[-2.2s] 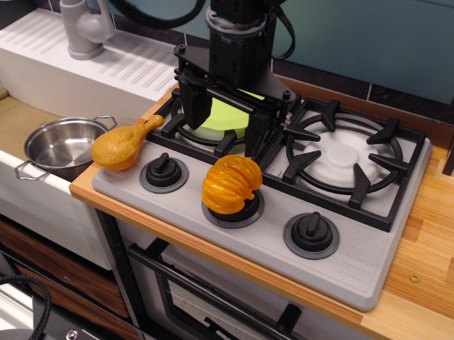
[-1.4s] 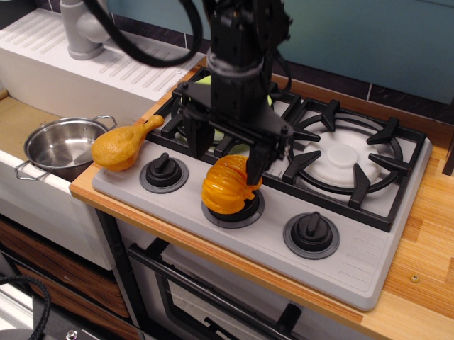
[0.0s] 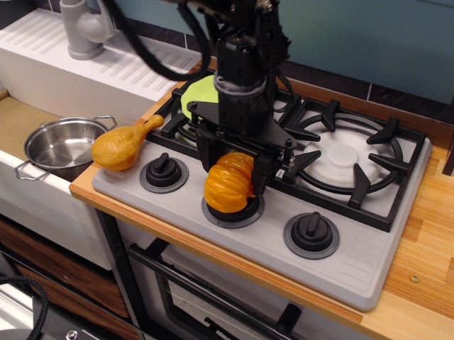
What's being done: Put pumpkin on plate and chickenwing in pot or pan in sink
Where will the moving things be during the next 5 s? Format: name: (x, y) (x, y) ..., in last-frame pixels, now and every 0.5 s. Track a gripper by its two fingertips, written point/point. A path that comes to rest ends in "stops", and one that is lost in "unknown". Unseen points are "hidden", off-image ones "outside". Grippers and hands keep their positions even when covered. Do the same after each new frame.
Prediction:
orange toy pumpkin: (231, 182) (229, 166) (223, 123) (218, 84) (214, 69) (222, 81) (224, 95) (226, 109) stops
black robot gripper: (211, 170)/(258, 193) (209, 154)/(258, 176) (204, 111)/(253, 135) (202, 75)/(245, 96) (201, 64)/(238, 79) (208, 72)/(243, 88) (202, 68)/(243, 85) (197, 63)/(243, 83) (195, 53)/(240, 74) (195, 50)/(240, 71) (136, 28)/(178, 52)

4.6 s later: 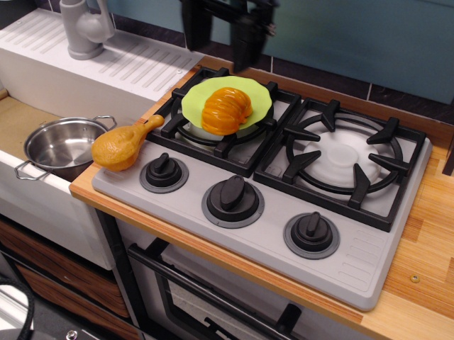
toy chicken drumstick: (123, 145) (123, 145) (123, 145) (123, 145) (123, 145) (123, 145) (123, 145) (123, 145) (121, 145) (117, 143) (112, 142)
black robot gripper: (195, 50)/(240, 70) (134, 30)/(176, 54) (125, 44)/(167, 65) (116, 58)/(158, 76) (110, 70)/(152, 90) (103, 83)/(146, 103) (105, 104)/(147, 123) (108, 126)/(149, 143) (111, 132)/(149, 148) (114, 132)/(144, 145) (116, 132)/(139, 142)

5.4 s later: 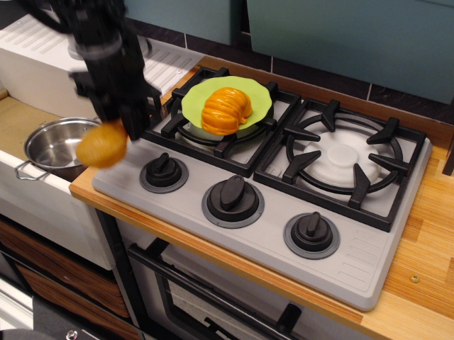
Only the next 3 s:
toy chicken drumstick: (109, 141) (96, 134) (84, 128) (71, 121) (76, 129) (80, 134) (87, 137)
steel pot with two handles: (67, 148) (67, 148) (67, 148) (67, 148) (67, 145) (72, 139) (83, 141)
black robot gripper: (118, 132)/(135, 140) (107, 125)/(123, 133) (95, 119)/(111, 126) (84, 112)/(98, 120) (86, 120)/(101, 127) (82, 126)/(102, 134) (72, 130)/(108, 143)

